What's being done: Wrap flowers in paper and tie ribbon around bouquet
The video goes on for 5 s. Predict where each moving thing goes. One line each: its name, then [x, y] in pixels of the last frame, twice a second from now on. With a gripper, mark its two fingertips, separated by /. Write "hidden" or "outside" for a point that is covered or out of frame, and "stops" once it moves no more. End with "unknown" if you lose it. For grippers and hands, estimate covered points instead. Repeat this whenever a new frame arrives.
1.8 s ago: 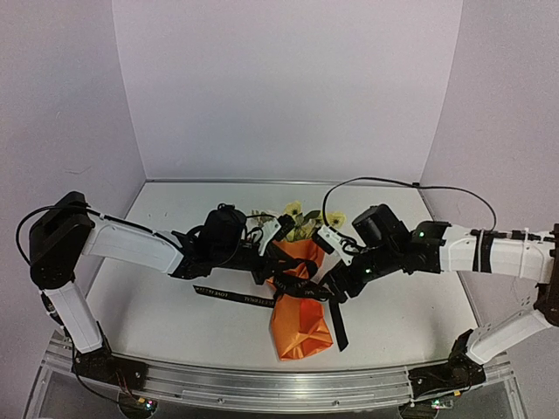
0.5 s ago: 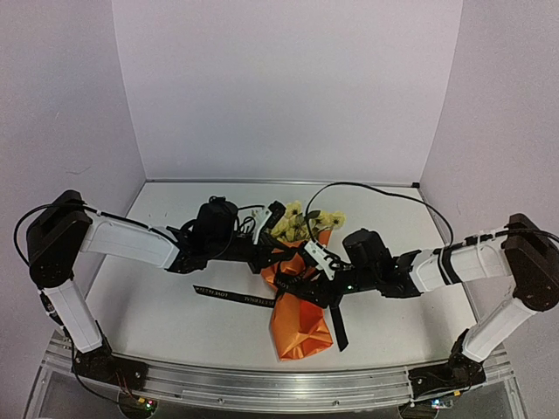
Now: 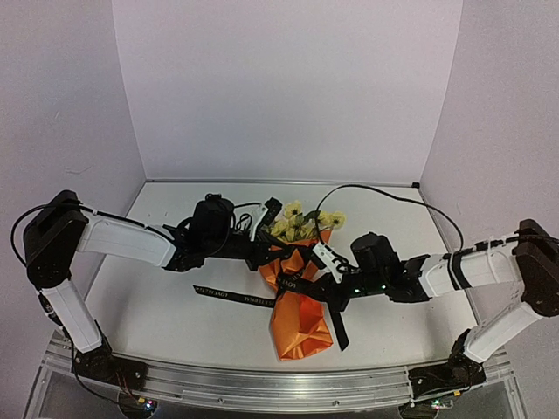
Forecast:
flower bouquet in orange paper: [297, 281] [289, 277] [288, 282] [287, 289] stops
black ribbon with gold lettering: [285, 292] [280, 291] [278, 297] [277, 303] stops
robot's left gripper: [289, 249]/[290, 249] [285, 253]/[285, 254] [283, 281]/[283, 281] [281, 286]/[282, 293] [260, 275]/[264, 289] [256, 271]/[263, 286] [278, 272]/[286, 285] [278, 274]/[288, 285] [281, 276]/[283, 279] [275, 276]/[275, 276] [267, 288]/[267, 289]
robot's right gripper: [307, 291]/[307, 291] [327, 291]/[327, 290] [322, 295]/[322, 294] [308, 296]/[308, 296] [295, 300]/[295, 299] [287, 306]/[287, 305] [301, 311]/[301, 311] [307, 307]/[307, 307] [308, 301]/[308, 300] [302, 303]/[303, 302] [293, 314]/[294, 313]

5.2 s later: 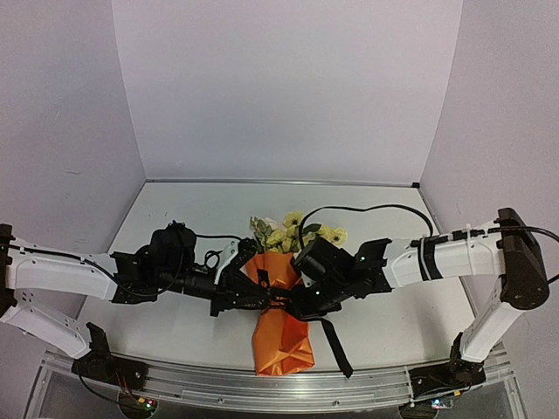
robot's left gripper: [266, 295]/[266, 297] [271, 333]/[271, 338] [272, 325]/[270, 345] [273, 308]/[275, 331] [262, 261]/[269, 275] [276, 277]/[281, 288] [271, 289]/[273, 297] [275, 288]/[276, 289] [272, 275]/[276, 284] [267, 287]/[271, 296] [271, 291]/[271, 292]
robot's right gripper: [294, 310]/[295, 310] [296, 303]/[296, 303] [298, 304]/[298, 303] [297, 302]/[298, 302] [297, 302]/[298, 302] [300, 305]/[301, 305] [299, 303]/[299, 303] [293, 302]/[294, 302] stops

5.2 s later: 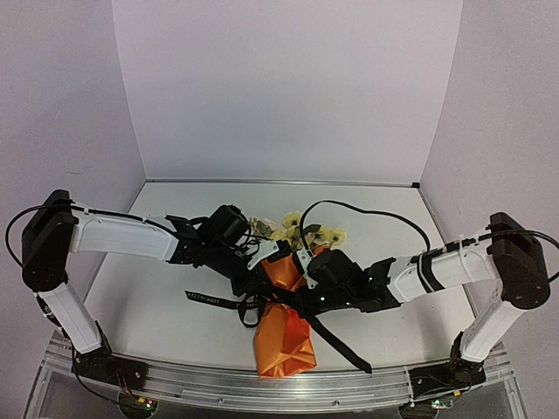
flower bouquet in orange paper: [286, 290] [283, 289] [279, 287] [276, 282] stops
black ribbon with gold lettering: [279, 311] [275, 308] [269, 304] [262, 302] [263, 298] [263, 297] [263, 296] [262, 296] [260, 295] [255, 297] [255, 297]
robot's left gripper: [272, 288]/[272, 289] [274, 286]/[274, 287] [274, 283]/[274, 283] [275, 282]/[275, 283] [277, 278]/[278, 282] [274, 269]/[279, 280] [271, 267]/[276, 276] [266, 274]/[270, 281] [262, 274]/[267, 283] [247, 235]/[255, 241] [242, 253]/[249, 255]
robot's right gripper: [292, 301]/[292, 301] [289, 298]/[289, 298] [281, 283]/[281, 283] [277, 275]/[277, 275] [284, 268]/[284, 268] [281, 262]/[281, 261] [276, 259]/[276, 259] [274, 262]/[275, 261] [270, 259]/[270, 259] [263, 272]/[264, 272] [263, 275]/[263, 274]

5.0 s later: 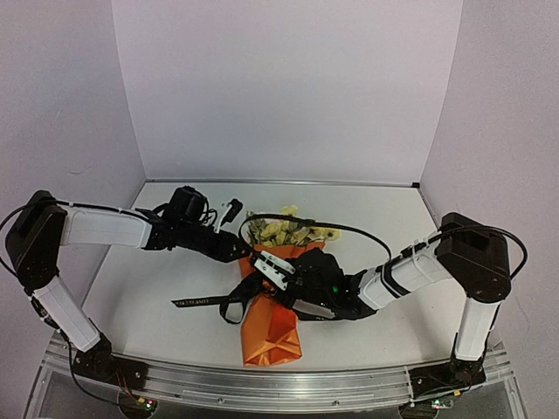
robot's left gripper: [242, 250]/[249, 253] [249, 264]/[255, 267] [249, 265]/[256, 268] [254, 269]/[260, 273] [254, 270]/[260, 274] [256, 270]/[260, 273] [257, 271]/[260, 272] [263, 262]/[264, 262] [270, 261]/[270, 261] [280, 254]/[280, 254] [291, 242]/[291, 242]
robot's right gripper: [263, 275]/[263, 274] [263, 274]/[263, 274] [263, 274]/[263, 274] [263, 275]/[263, 275] [262, 272]/[262, 272] [262, 272]/[262, 272] [263, 270]/[263, 270] [262, 270]/[268, 261] [277, 268]/[284, 262] [287, 274]/[294, 269] [288, 273]/[300, 267]

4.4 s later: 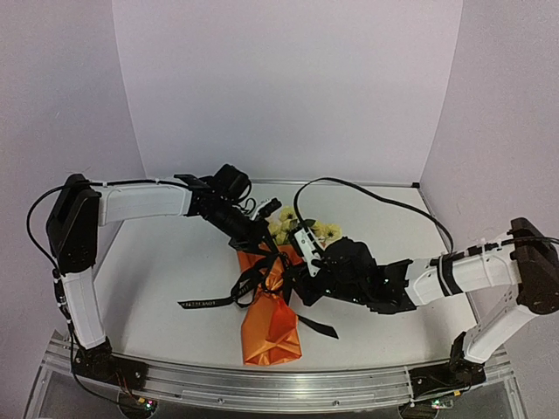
black ribbon with gold lettering: [260, 289] [263, 291] [266, 293] [267, 294] [267, 294] [267, 295] [267, 295] [269, 297] [271, 299] [268, 298] [263, 297]
robot's left gripper: [278, 256]/[278, 255] [287, 247]/[287, 247] [292, 247]/[292, 247] [289, 252]/[290, 252] [286, 252]/[286, 251] [282, 254]/[283, 254] [283, 253]/[283, 253] [270, 262]/[270, 262] [250, 274]/[250, 274] [229, 288]/[229, 288] [224, 290]/[224, 290]
robot's right gripper: [284, 274]/[291, 269] [289, 272]/[300, 266] [285, 281]/[300, 272] [281, 296]/[298, 283] [271, 289]/[287, 275] [271, 298]/[283, 286] [272, 296]/[277, 292] [293, 294]/[293, 293] [318, 310]/[318, 309] [318, 306]/[318, 306] [327, 296]/[328, 296]

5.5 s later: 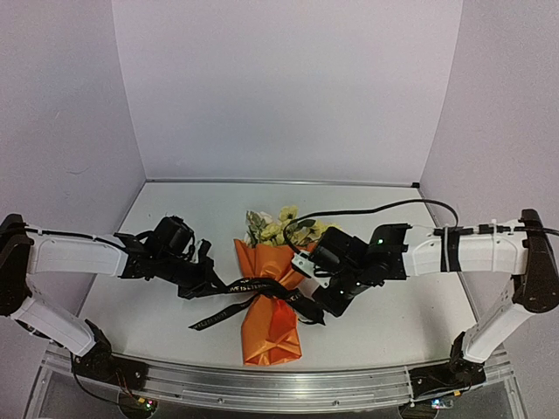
robot's left gripper: [225, 290]/[225, 289] [227, 287]/[227, 287] [228, 286]/[228, 285] [228, 286]/[228, 286] [228, 286]/[228, 286] [228, 286]/[228, 286] [226, 283]/[227, 282] [214, 281]/[214, 281] [220, 273]/[220, 273] [235, 264]/[247, 258] [236, 288]/[252, 282]
robot's right gripper: [318, 306]/[327, 294] [319, 312]/[333, 303] [321, 306]/[338, 304] [320, 308]/[337, 308] [319, 316]/[333, 318] [315, 316]/[326, 317] [333, 315]/[333, 315] [350, 308]/[350, 307] [349, 305]/[349, 304] [344, 304]/[344, 303] [339, 304]/[339, 304]

